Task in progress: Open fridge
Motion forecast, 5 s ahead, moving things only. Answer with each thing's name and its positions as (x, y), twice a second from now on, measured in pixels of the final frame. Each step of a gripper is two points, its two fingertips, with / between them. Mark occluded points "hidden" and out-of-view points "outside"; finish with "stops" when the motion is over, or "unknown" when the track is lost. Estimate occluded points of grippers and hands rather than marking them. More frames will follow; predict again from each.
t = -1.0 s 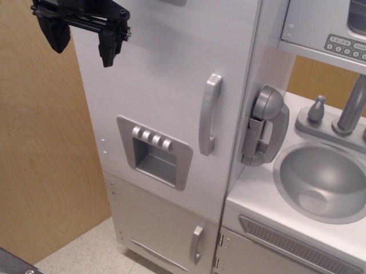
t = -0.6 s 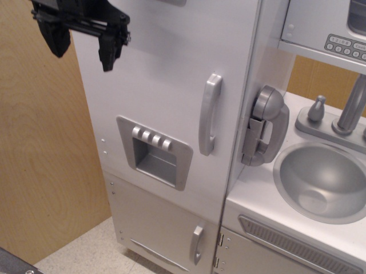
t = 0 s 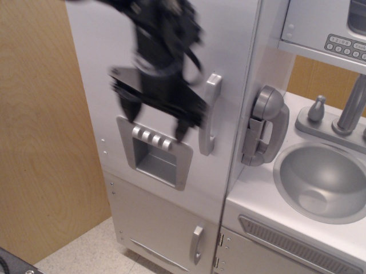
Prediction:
silver fridge door with ice dispenser: (163, 94) (163, 94) (163, 94) (163, 94) (162, 95) (147, 105) (141, 108) (134, 111) (133, 112) (133, 112) (129, 113)
black robot gripper: (131, 122)/(179, 142) (163, 138)/(209, 157) (176, 126)/(220, 142) (186, 121)/(217, 133) (193, 125)/(209, 131) (160, 146)/(176, 155) (149, 156)/(177, 175) (137, 166)/(178, 195) (190, 192)/(235, 226) (211, 172)/(256, 201) (198, 155)/(241, 182)

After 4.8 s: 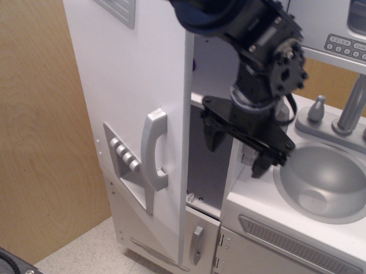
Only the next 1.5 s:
silver fridge door with ice dispenser: (133, 112) (119, 116) (84, 123) (50, 130)
black robot gripper: (212, 151)/(256, 177) (173, 157)/(216, 185) (124, 146)/(166, 169) (74, 134)/(116, 154)

